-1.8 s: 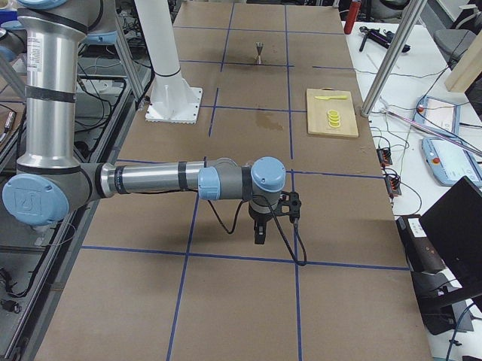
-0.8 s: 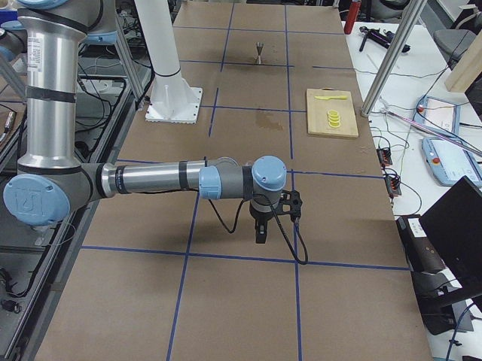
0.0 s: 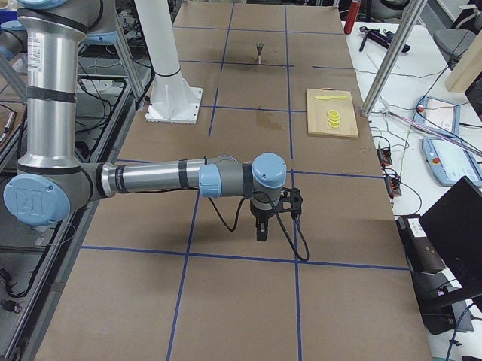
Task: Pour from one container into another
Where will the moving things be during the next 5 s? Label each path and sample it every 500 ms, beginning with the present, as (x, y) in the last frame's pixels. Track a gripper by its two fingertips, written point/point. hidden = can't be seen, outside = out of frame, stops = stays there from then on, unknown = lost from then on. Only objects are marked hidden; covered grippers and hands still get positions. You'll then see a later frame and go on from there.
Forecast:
robot's left gripper: outside outside outside/(274, 0) (278, 16)/(274, 21) (275, 26)/(273, 31) (270, 27)/(269, 32) (263, 26)/(262, 31) (258, 29)/(257, 35) (256, 35)/(255, 43) (255, 44)/(254, 52) (255, 48)/(254, 56)
robot's right gripper: (260, 211)/(260, 237) (261, 211)/(261, 236) (264, 208)/(266, 233) (265, 206)/(268, 231) (266, 204)/(270, 228) (267, 202)/(271, 226) (268, 201)/(272, 225) (268, 200)/(273, 224) (268, 197)/(273, 221) stops

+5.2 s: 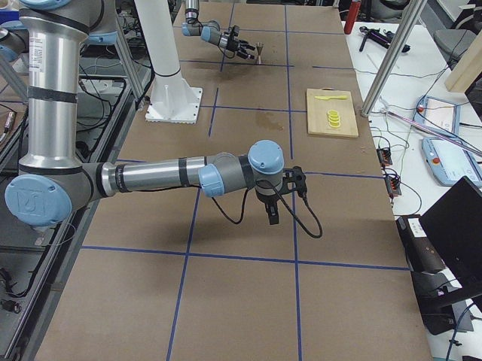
robot's left gripper: (255, 51)/(254, 59) (256, 52)/(256, 60) (258, 51)/(258, 59) (260, 53)/(260, 61) (262, 53)/(262, 60) (263, 54)/(263, 59) (264, 55)/(264, 57) (265, 54)/(264, 56) (265, 57)/(264, 59) stops
robot's right gripper: (268, 195)/(273, 219) (268, 194)/(273, 219) (268, 194)/(273, 219) (268, 194)/(274, 218) (268, 194)/(274, 219) (269, 195)/(274, 219) (269, 195)/(274, 220) (272, 190)/(277, 214) (279, 170)/(285, 191) (269, 148)/(273, 168) (253, 143)/(255, 160)

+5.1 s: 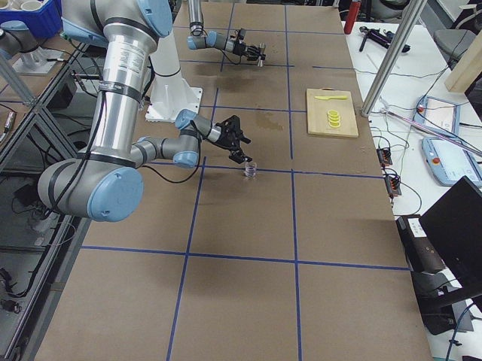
robot's right gripper: (251, 144)/(252, 161) (243, 151)/(244, 167) (241, 156)/(242, 172) (241, 157)/(242, 172) (244, 159)/(244, 174) (248, 161)/(248, 176) (250, 163)/(250, 178) (252, 163)/(252, 177) (254, 164)/(254, 178) (255, 163)/(255, 177) (257, 166)/(257, 175)

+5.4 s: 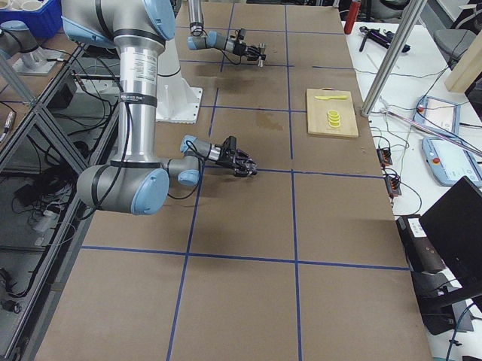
metal jigger: (261, 56) (262, 52) (262, 55) (261, 63) (259, 73) (258, 82) (258, 85) (259, 84) (259, 86) (258, 89) (257, 93)
small clear glass cup: (251, 168) (257, 157) (262, 140) (264, 121) (265, 103) (266, 93) (267, 87) (268, 83) (268, 81) (267, 78) (266, 76)
robot's left gripper: (266, 59)/(265, 61) (266, 56)/(266, 58) (266, 57)/(266, 59) (266, 67)/(265, 69) (264, 79)/(263, 81) (263, 89)/(261, 91) (264, 92)/(262, 94) (265, 90)/(264, 92) (265, 90)/(263, 92) (263, 95)/(261, 98) (263, 98)/(261, 100)
robot's right gripper: (257, 166)/(257, 174) (263, 155)/(264, 163) (267, 139)/(269, 147) (270, 118)/(271, 125) (270, 100)/(272, 106) (270, 90)/(272, 95) (270, 84)/(273, 89) (272, 82)/(274, 86) (272, 80)/(275, 84) (271, 80)/(274, 83) (268, 79)/(272, 81)

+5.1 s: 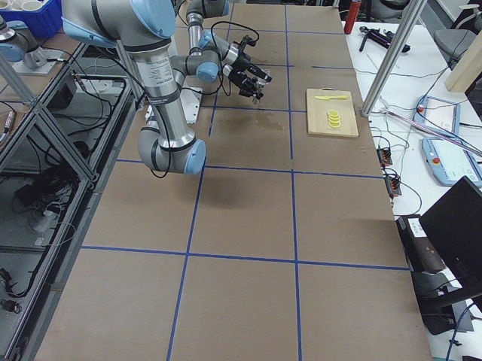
robot's right gripper: (268, 78)/(271, 81) (266, 79)/(269, 81) (264, 80)/(268, 80) (265, 79)/(269, 78) (265, 80)/(269, 78) (265, 81)/(269, 77) (265, 81)/(270, 76) (266, 81)/(270, 75) (267, 81)/(271, 75) stops

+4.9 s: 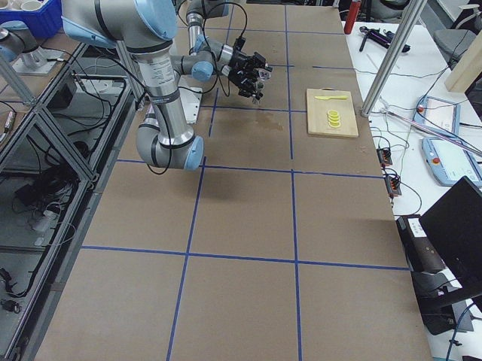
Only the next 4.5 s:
metal jigger: (257, 93) (257, 93) (257, 92) (258, 88) (261, 77) (262, 62) (262, 51) (260, 48) stops
small clear glass cup: (265, 73) (265, 72) (265, 71) (265, 74) (265, 81) (268, 88) (270, 92) stops
robot's left gripper: (262, 98)/(260, 101) (262, 98)/(260, 101) (262, 98)/(260, 100) (263, 95)/(261, 97) (267, 83)/(265, 85) (268, 66)/(266, 68) (267, 51)/(265, 53) (265, 49)/(264, 51) (262, 51)/(261, 53) (261, 51)/(260, 53)
robot's right gripper: (268, 78)/(272, 71) (268, 77)/(273, 71) (268, 75)/(272, 70) (269, 73)/(272, 72) (268, 84)/(271, 86) (273, 91)/(275, 94) stops

